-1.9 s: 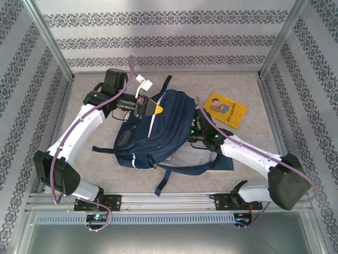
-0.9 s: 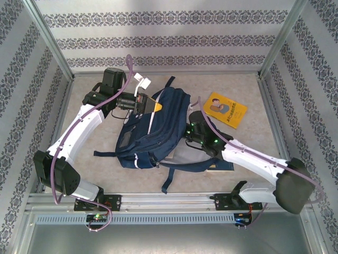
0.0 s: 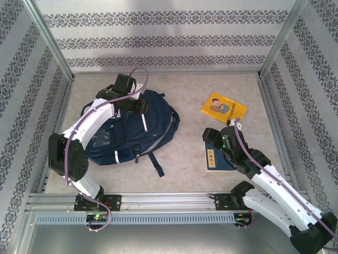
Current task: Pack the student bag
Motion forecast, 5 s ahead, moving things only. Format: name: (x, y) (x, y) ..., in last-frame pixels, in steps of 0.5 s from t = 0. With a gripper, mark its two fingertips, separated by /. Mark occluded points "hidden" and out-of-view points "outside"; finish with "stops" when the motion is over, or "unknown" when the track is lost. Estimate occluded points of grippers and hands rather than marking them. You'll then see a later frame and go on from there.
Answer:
blue book with yellow label: (219, 153) (219, 153) (219, 153) (210, 153) (196, 152) (196, 152) (194, 151) (194, 150) (194, 150) (196, 146) (199, 142)
robot's left gripper: (141, 107)/(145, 108) (142, 108)/(153, 109) (173, 139)/(183, 138) (181, 144)/(192, 143) (178, 146)/(189, 146) (179, 149)/(188, 148) (182, 149)/(188, 148) (186, 147)/(190, 146) (187, 146)/(189, 146) (187, 142)/(188, 142) (191, 138)/(191, 138)
robot's right gripper: (208, 131)/(224, 138) (224, 134)/(237, 146) (220, 141)/(233, 152) (212, 143)/(227, 151) (203, 141)/(216, 149) (201, 145)/(209, 151) (198, 145)/(206, 151) (199, 145)/(206, 151) (199, 145)/(207, 151) (203, 139)/(213, 148) (200, 138)/(205, 144)

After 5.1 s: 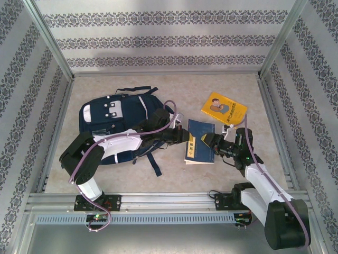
blue book with yellow label: (200, 142) (203, 142) (200, 139) (200, 137) (190, 128) (180, 116) (180, 116) (184, 118) (197, 125) (205, 131) (206, 132)
robot's left gripper: (191, 138)/(191, 138) (178, 136)/(186, 135) (183, 134)/(190, 132) (190, 131)/(191, 130) (182, 127)/(182, 127) (169, 116)/(169, 115) (169, 116)/(169, 115) (169, 116)/(169, 116) (146, 115)/(154, 110) (141, 112)/(150, 107) (145, 111)/(152, 108)
robot's right gripper: (201, 138)/(204, 142) (205, 139)/(206, 140) (203, 133)/(203, 134) (203, 133)/(203, 134) (211, 130)/(217, 135) (204, 132)/(207, 138) (190, 125)/(193, 131) (188, 121)/(188, 121) (205, 132)/(205, 133) (208, 136)/(209, 137) (210, 137)/(211, 138)

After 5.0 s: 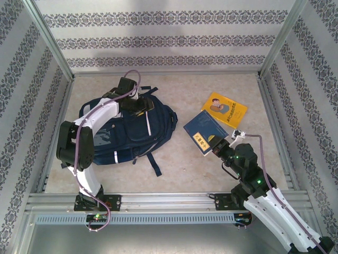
navy blue backpack: (126, 129) (134, 129) (142, 129) (159, 134) (164, 133) (165, 133) (166, 133) (166, 132) (167, 130) (163, 130) (138, 131)
blue book with yellow label: (206, 132) (209, 133) (212, 134) (228, 130) (210, 142) (197, 140) hidden hidden hidden hidden hidden
robot's left gripper: (145, 111)/(152, 108) (148, 110)/(151, 109) (158, 111)/(158, 111) (175, 117)/(175, 117) (168, 107)/(168, 107) (171, 107)/(171, 107) (172, 106)/(172, 106) (173, 104)/(173, 104) (170, 101)/(170, 101) (161, 102)/(161, 102) (146, 112)/(147, 112)
robot's right gripper: (210, 137)/(211, 138) (210, 138)/(211, 139) (213, 139)/(214, 140) (233, 135)/(235, 135) (213, 145)/(215, 145) (198, 141)/(199, 141) (188, 139)/(189, 140) (164, 134)/(166, 135) (156, 128)/(167, 131) (181, 131)/(193, 133) (203, 131)/(217, 135)

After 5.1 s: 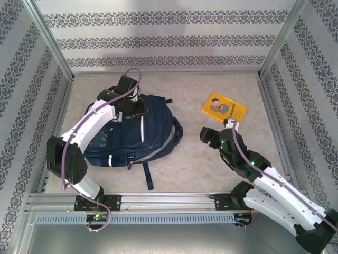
yellow book with cartoon cover: (224, 110) (224, 110) (224, 110) (220, 115) (217, 117) (215, 120) (210, 122) (194, 125) (192, 125) stops
robot's left gripper: (144, 113)/(146, 112) (142, 118)/(152, 114) (150, 123)/(159, 124) (151, 123)/(160, 124) (151, 123)/(161, 124) (152, 124)/(161, 124) stops
robot's right gripper: (205, 129)/(220, 133) (215, 110)/(228, 119) (215, 98)/(228, 107) (207, 109)/(218, 119) (200, 118)/(212, 128) (215, 105)/(231, 110) (209, 117)/(222, 119) (199, 126)/(209, 127) (198, 120)/(205, 124) (195, 120)/(199, 124) (196, 123)/(197, 124)

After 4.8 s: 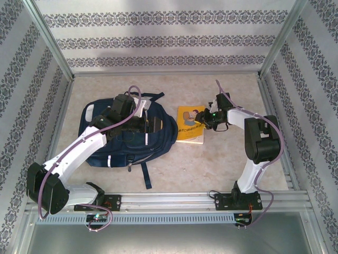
navy blue backpack: (127, 132) (127, 132) (128, 132) (130, 133) (134, 133) (137, 134) (137, 134) (132, 132) (126, 131) stops
yellow book with cartoon cover: (191, 124) (192, 128) (201, 138) (204, 137) (205, 137) (207, 135) (208, 139) (208, 139) (204, 137) stops
robot's left gripper: (153, 125)/(162, 126) (154, 127)/(163, 127) (171, 140)/(181, 139) (184, 144)/(193, 139) (190, 144)/(199, 139) (193, 143)/(201, 138) (193, 143)/(201, 138) (179, 140)/(192, 140) (181, 140)/(193, 140) (187, 141)/(199, 140) (188, 141)/(199, 137)
robot's right gripper: (195, 121)/(198, 124) (199, 126)/(199, 127) (206, 132)/(206, 133) (206, 129)/(206, 130) (206, 128)/(206, 128) (207, 128)/(208, 129) (219, 138)/(230, 147) (214, 141)/(222, 146) (211, 139)/(218, 144) (211, 138)/(216, 143) (211, 138)/(215, 142)

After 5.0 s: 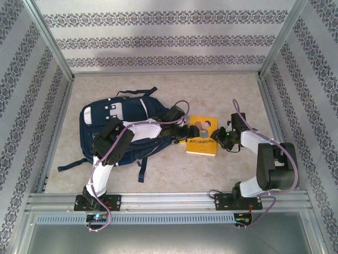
yellow book with cartoon cover: (202, 135) (205, 133) (206, 131) (204, 132) (202, 120) (201, 110) (199, 115) (195, 123) (194, 124) (192, 105) (189, 98)
robot's left gripper: (188, 141)/(199, 137) (191, 136)/(200, 130) (197, 133)/(204, 127) (196, 137)/(199, 135) (196, 128)/(197, 128) (190, 122)/(191, 121) (188, 123)/(191, 123) (184, 122)/(186, 123) (186, 120)/(186, 120) (182, 102)/(182, 102) (178, 97)/(178, 97)
robot's right gripper: (211, 138)/(215, 142) (212, 137)/(216, 141) (210, 138)/(214, 142) (209, 138)/(213, 142) (212, 124)/(222, 133) (211, 109)/(214, 116) (205, 112)/(205, 113) (200, 123)/(200, 123) (198, 122)/(200, 123) (204, 121)/(203, 125) (193, 119)/(192, 122)

